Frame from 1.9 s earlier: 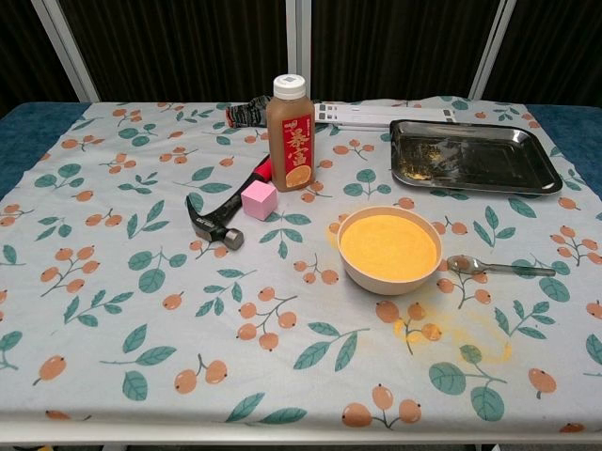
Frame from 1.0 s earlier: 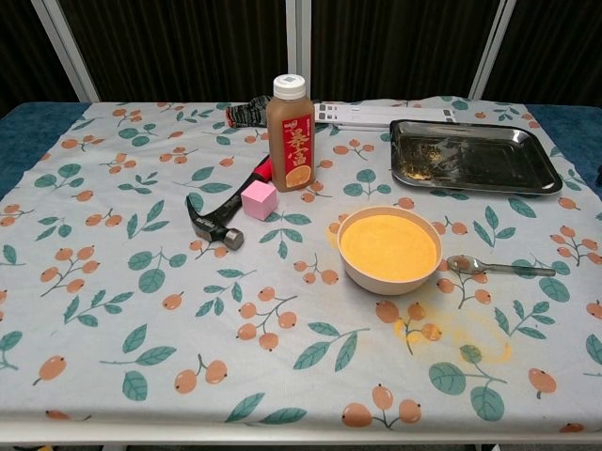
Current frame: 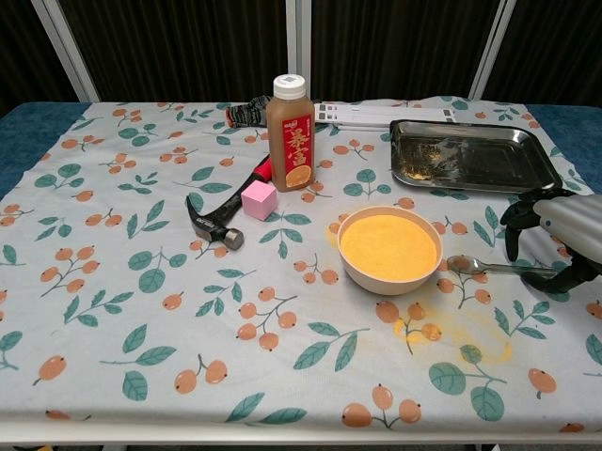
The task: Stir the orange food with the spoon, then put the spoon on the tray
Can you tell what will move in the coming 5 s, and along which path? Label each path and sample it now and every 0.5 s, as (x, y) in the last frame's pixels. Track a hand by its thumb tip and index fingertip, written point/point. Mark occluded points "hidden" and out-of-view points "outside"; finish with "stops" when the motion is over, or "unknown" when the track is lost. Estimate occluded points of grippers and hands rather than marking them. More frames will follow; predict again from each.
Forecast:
metal spoon: (495, 268) (497, 261) (509, 230) (447, 216) (396, 220) (391, 223) (391, 223) (391, 223) (391, 223) (391, 224) (394, 214)
five-fingered robot hand: (521, 275)/(513, 259) (518, 270)/(509, 257) (530, 227)/(519, 218) (468, 209)/(457, 203) (429, 218)/(397, 178) (439, 206)/(405, 169) (431, 212)/(410, 191) (423, 218)/(410, 204) (416, 220)/(406, 210) (412, 218)/(402, 211) (414, 200)/(403, 195)

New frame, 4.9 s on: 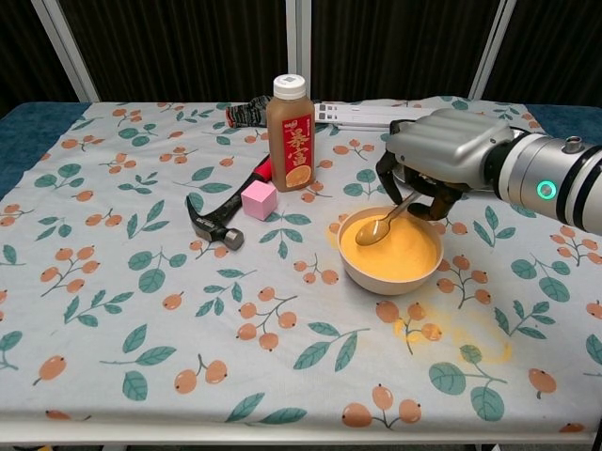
metal spoon: (388, 219) (415, 194) (399, 212) (395, 209) (400, 208) (393, 219) (389, 223) (396, 219) (397, 213) (394, 212) (389, 202)
five-fingered robot hand: (409, 208)/(399, 203) (431, 171)/(418, 165) (412, 193)/(397, 188) (408, 190)/(393, 185) (413, 188)/(398, 183) (406, 197)/(389, 192) (402, 203)/(389, 199) (412, 201)/(403, 197) (414, 192)/(405, 188) (407, 187)/(394, 184) (400, 178)/(384, 173)

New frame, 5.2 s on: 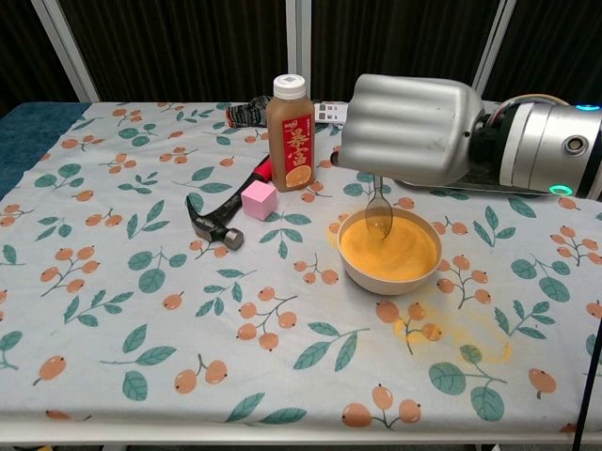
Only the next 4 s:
metal spoon: (378, 197) (398, 190) (387, 195) (407, 192) (409, 192) (423, 160) (454, 139) (465, 148) (468, 163)
five-fingered robot hand: (389, 173)/(373, 168) (406, 173)/(390, 167) (395, 176)/(379, 171) (414, 174)/(398, 169) (419, 170)/(404, 164) (440, 147)/(429, 141) (475, 133)/(467, 127) (482, 148)/(474, 133) (483, 166)/(473, 140)

